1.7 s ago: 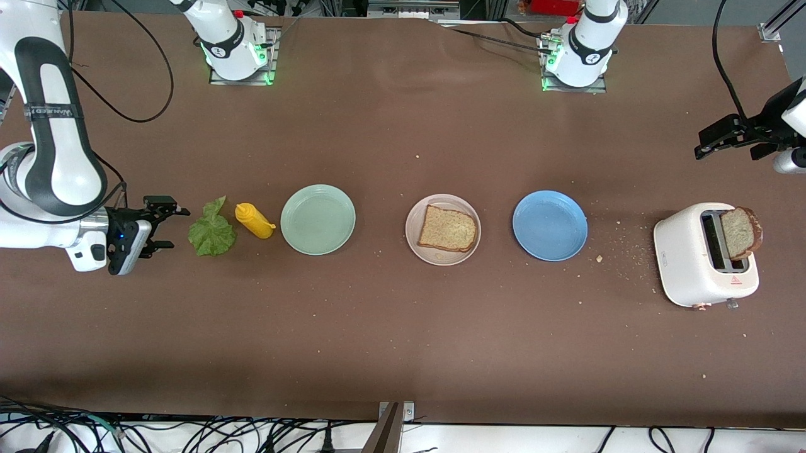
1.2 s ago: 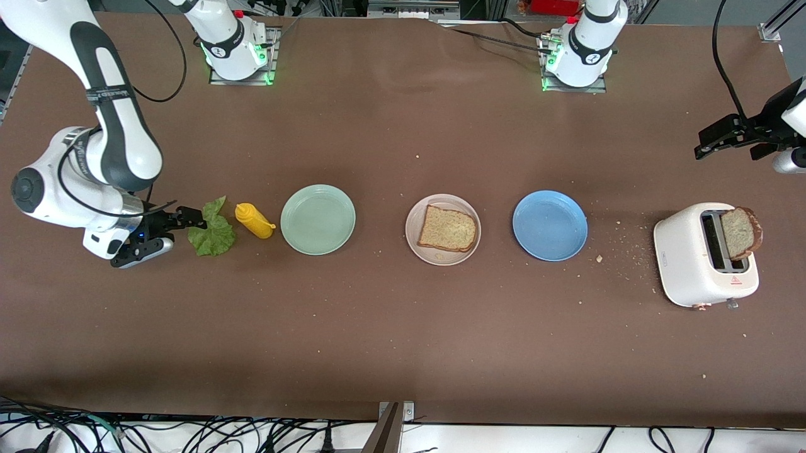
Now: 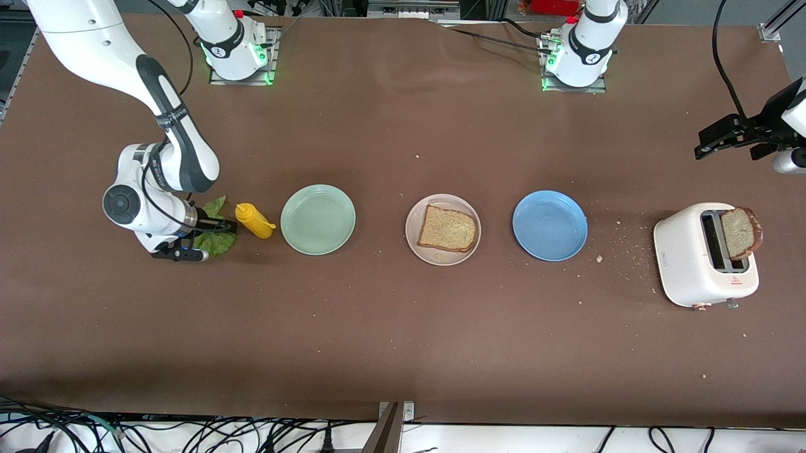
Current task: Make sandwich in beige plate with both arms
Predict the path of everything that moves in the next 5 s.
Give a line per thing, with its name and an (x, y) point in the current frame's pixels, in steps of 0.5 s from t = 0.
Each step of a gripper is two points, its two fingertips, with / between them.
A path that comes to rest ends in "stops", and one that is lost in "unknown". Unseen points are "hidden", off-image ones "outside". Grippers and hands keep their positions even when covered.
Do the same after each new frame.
green lettuce leaf: (214, 232) (214, 230) (213, 228) (199, 226) (185, 209) (255, 202) (337, 210) (398, 217) (425, 218) (428, 214) (429, 209)
robot's right gripper: (200, 227)/(231, 230) (207, 226)/(230, 228) (216, 229)/(220, 229) (201, 229)/(203, 229) (186, 215)/(189, 214) (266, 205)/(269, 203) (347, 216)/(350, 215) (407, 217)/(410, 216) (431, 219)/(433, 218) (432, 219)/(435, 219) (430, 210)/(432, 210)

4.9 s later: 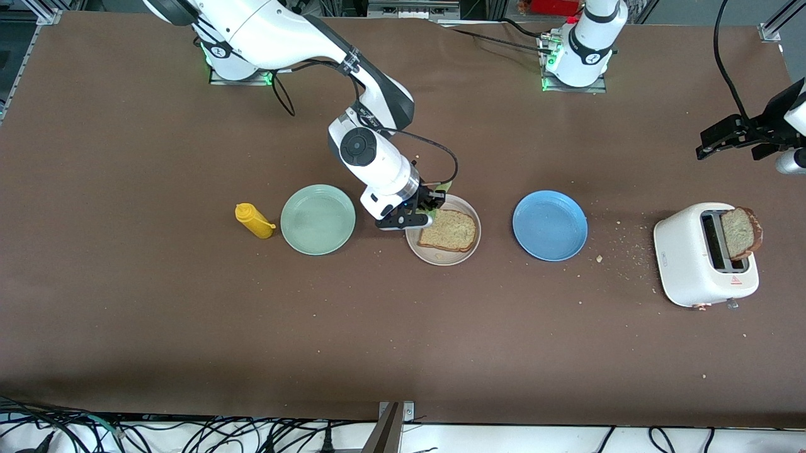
green lettuce leaf: (429, 209) (428, 210) (426, 218) (429, 225) stops
robot's left gripper: (700, 154)/(751, 154) (700, 154)/(751, 154) (699, 154)/(751, 155) (699, 154)/(751, 155) (699, 154)/(751, 154) (706, 159)/(756, 158) (707, 157)/(752, 154) (722, 166)/(764, 163) (759, 181)/(801, 172) (748, 212)/(791, 208) (738, 234)/(780, 233)
robot's right gripper: (430, 211)/(433, 211) (430, 209)/(432, 209) (430, 210)/(436, 210) (416, 221)/(444, 217) (416, 225)/(448, 220) (366, 224)/(401, 217) (277, 218)/(314, 209) (178, 209)/(220, 202) (140, 194)/(184, 189) (103, 170)/(151, 167) (94, 164)/(144, 161)

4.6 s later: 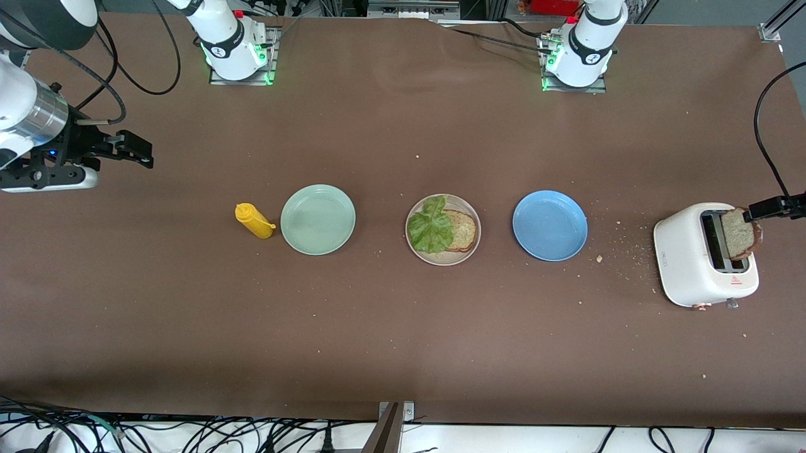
bread slice with brown crust: (740, 233) (740, 233) (740, 233) (746, 228) (732, 220) (665, 218) (598, 216) (508, 208) (455, 221) (445, 220) (447, 223)
robot's left gripper: (747, 217)/(790, 214) (735, 235)/(775, 234) (732, 233)/(755, 232) (745, 230)/(749, 230) (774, 208)/(778, 208) (716, 208)/(720, 209) (610, 211)/(613, 213) (517, 208)/(519, 209) (464, 222)/(465, 222) (453, 222)/(454, 222) (453, 224)/(457, 226)
robot's right gripper: (100, 167)/(149, 164) (93, 164)/(143, 161) (88, 162)/(138, 160) (88, 162)/(138, 160) (88, 162)/(139, 160) (89, 163)/(140, 161) (87, 163)/(138, 162) stops

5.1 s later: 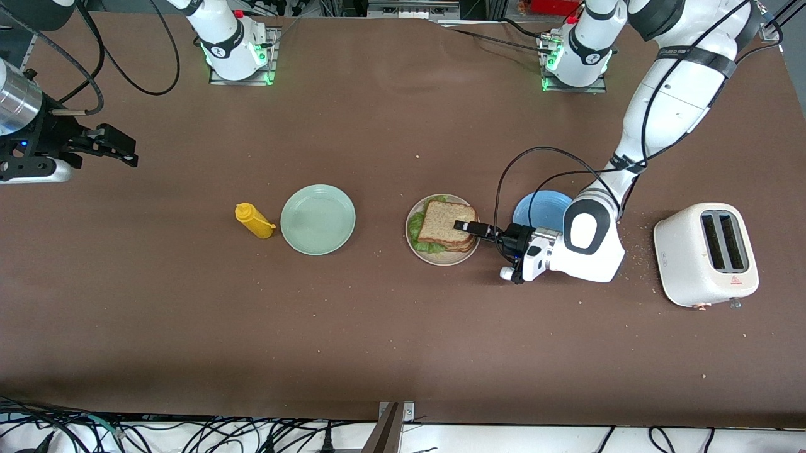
robot's left gripper: (454, 224)/(460, 227) (467, 228)/(479, 236) (480, 225)/(493, 238) (506, 221)/(524, 237) (553, 214)/(581, 231) (608, 205)/(648, 221) (659, 180)/(709, 189) (675, 179)/(728, 186) (666, 177)/(719, 183) (663, 176)/(715, 183) (654, 163)/(705, 170)

